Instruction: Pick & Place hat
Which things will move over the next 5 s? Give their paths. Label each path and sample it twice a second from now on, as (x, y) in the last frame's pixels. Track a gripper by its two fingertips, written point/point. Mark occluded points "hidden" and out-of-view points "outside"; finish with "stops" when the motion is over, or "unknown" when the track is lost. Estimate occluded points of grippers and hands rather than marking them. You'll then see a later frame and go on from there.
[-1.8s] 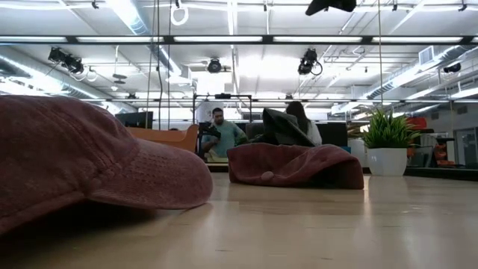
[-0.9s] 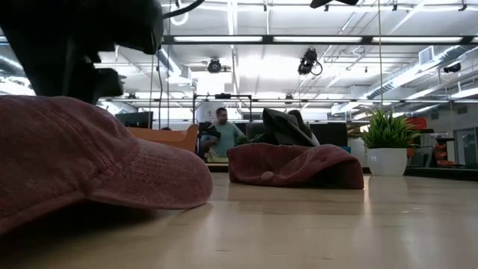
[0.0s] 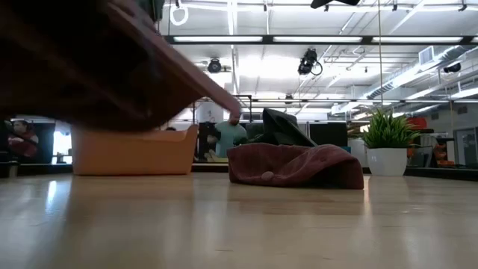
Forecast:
maroon baseball cap: (97, 66) (149, 10) (161, 51) (149, 95) (155, 113) (149, 117) (139, 124) hidden hidden hidden hidden
orange plastic bin: (131, 149) (131, 149) (131, 149) (131, 149) (134, 149) (138, 149) (138, 149) (142, 149) stops
robot's left gripper: (63, 81)/(62, 81) (128, 3)/(128, 3) (156, 48)/(156, 48) (147, 85)/(147, 85) (153, 98)/(153, 98) (149, 105)/(149, 105) (136, 115)/(136, 115) (149, 130)/(148, 130) (139, 121)/(134, 121) (180, 58)/(179, 55) (192, 28)/(193, 23)
robot's right gripper: outside/(314, 7) outside/(314, 7) outside/(312, 6) outside/(310, 5) outside/(310, 5) outside/(310, 5) outside/(310, 4) outside/(309, 4) outside/(309, 8) (321, 16)/(329, 33) (324, 121)/(342, 125)

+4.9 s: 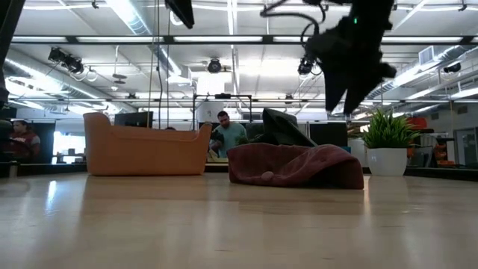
maroon baseball cap: (296, 167) (295, 167) (285, 129) (274, 81) (262, 48) (258, 46) (250, 50) (215, 53) (190, 48) (178, 60) (165, 95)
robot's left gripper: (191, 28)/(192, 24) (193, 28)/(195, 23) (193, 28)/(195, 23) (206, 4)/outside (250, 19)/(258, 7) (248, 47)/(254, 41) (241, 49)/(241, 49) (214, 52)/(214, 52) (195, 48)/(195, 48) (185, 58)/(185, 58) (174, 83)/(174, 83)
robot's right gripper: (329, 107)/(345, 112) (313, 150)/(331, 153) (318, 162)/(320, 162) (305, 93)/(306, 93) (285, 55)/(285, 55) (286, 55)/(286, 55) (281, 48)/(282, 50) (282, 24)/(290, 42) outside outside outside/(313, 11)

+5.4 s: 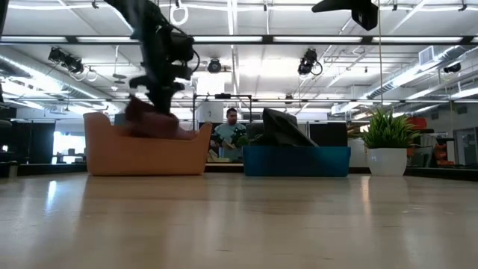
maroon baseball cap: (155, 123) (149, 130) stops
robot's left gripper: (168, 115)/(168, 115) (162, 134)/(162, 135) (165, 128)/(163, 130) (167, 39)/(168, 35) outside outside outside outside (119, 8)/outside (126, 37)/(120, 28) (127, 46)/(122, 37)
robot's right gripper: outside/(312, 10) outside/(312, 10) outside/(312, 6) outside outside outside outside outside outside (394, 4)/(393, 5) (384, 31)/(384, 31)

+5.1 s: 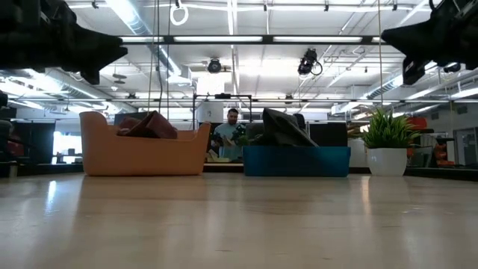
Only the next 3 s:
robot's left gripper: (128, 50)/(122, 41) (126, 65)/(124, 61) (125, 67)/(124, 66) (126, 64)/(125, 63) stops
robot's right gripper: (382, 36)/(382, 36) (381, 51)/(381, 51) (381, 55)/(381, 56) stops

